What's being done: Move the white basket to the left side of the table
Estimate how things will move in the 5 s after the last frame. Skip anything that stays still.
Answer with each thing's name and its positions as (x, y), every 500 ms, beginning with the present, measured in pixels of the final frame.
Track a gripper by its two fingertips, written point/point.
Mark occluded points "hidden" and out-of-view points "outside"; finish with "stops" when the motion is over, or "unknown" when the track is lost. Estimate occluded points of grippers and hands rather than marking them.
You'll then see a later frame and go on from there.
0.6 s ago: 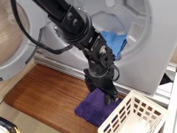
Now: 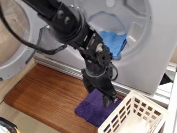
white plastic basket: (133, 122) (132, 122) (131, 122) (134, 123) (126, 120) (106, 111) (78, 101) (66, 93) (63, 92) stops
black robot gripper: (90, 93)/(106, 107) (98, 99)/(112, 113) (106, 106)/(118, 118) (114, 112)/(121, 121) (109, 110)/(114, 116) (91, 102)/(95, 107) (65, 92)/(69, 97) (54, 86)/(58, 90) (53, 86)/(56, 90) (47, 83)/(59, 91) (49, 79)/(64, 88)

